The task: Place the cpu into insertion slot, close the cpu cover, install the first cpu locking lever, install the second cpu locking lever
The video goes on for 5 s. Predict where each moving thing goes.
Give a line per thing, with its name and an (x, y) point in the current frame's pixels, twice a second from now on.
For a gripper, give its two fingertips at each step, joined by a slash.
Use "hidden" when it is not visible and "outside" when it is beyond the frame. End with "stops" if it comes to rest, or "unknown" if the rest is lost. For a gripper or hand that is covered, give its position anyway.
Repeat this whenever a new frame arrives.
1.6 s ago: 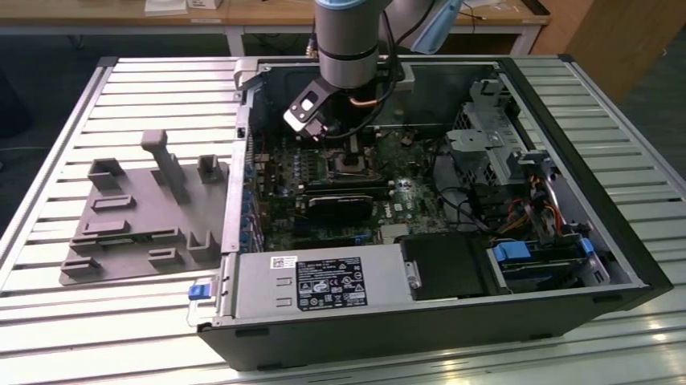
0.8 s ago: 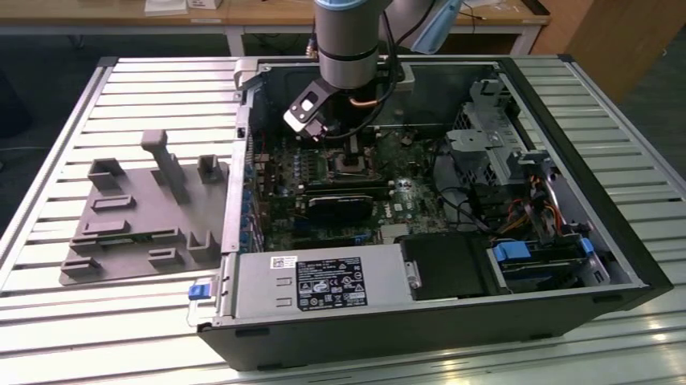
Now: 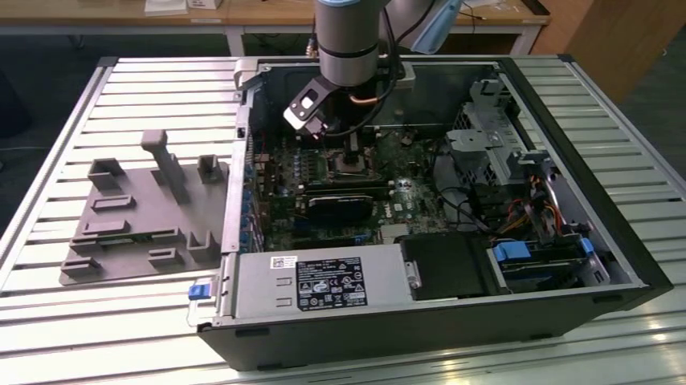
gripper: (351, 166)/(351, 166) (351, 163)/(351, 163) (352, 158)/(352, 158) (352, 153)/(352, 153) (353, 147)/(353, 147) (353, 145)/(353, 145) (353, 145)/(353, 144) (353, 144)/(353, 144) (356, 144)/(356, 144) (360, 144)/(360, 144) (365, 144)/(365, 144)

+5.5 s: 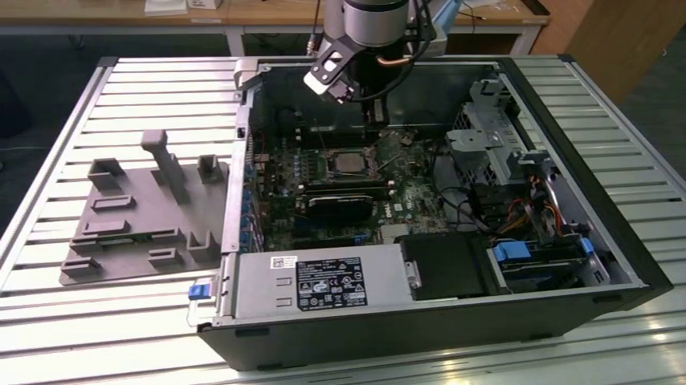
gripper: (369, 144)/(369, 144) (373, 144)/(373, 143) (376, 143)/(376, 143) (381, 143)/(381, 143) (390, 142)/(390, 142) (398, 142)/(398, 141) (405, 141)/(405, 141) (411, 141)/(411, 141) (412, 144)/(412, 144) stops

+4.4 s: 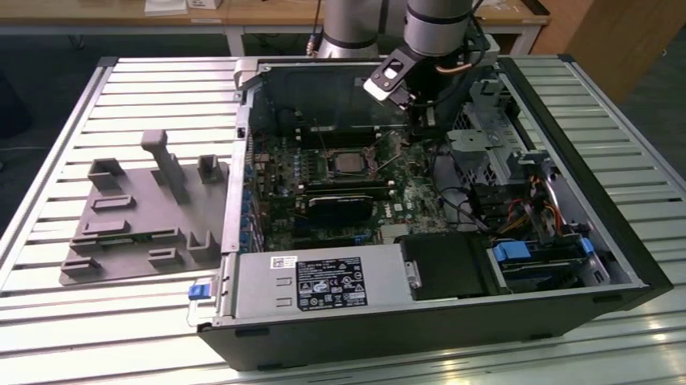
metal CPU socket cover: (384, 154) (383, 154) (383, 153) (382, 153) (379, 151) (376, 150) (374, 148) (372, 148) (367, 149) (353, 158) (350, 160)
gripper: (411, 146)/(411, 146) (411, 146)/(411, 146) (408, 147)/(408, 147) (404, 148)/(404, 148) (397, 149)/(397, 148) (394, 149)/(394, 149) (390, 149)/(390, 149) (386, 149)/(386, 149) (382, 149)/(382, 149) (377, 150)/(377, 150) (374, 150)/(374, 150)

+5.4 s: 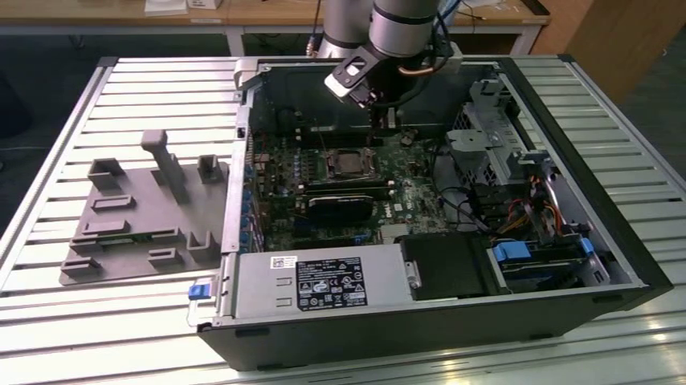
gripper: (374, 150)/(374, 150) (372, 151)/(372, 151) (366, 152)/(366, 152) (361, 154)/(361, 154) (356, 156)/(356, 156) (352, 157)/(352, 157) stops

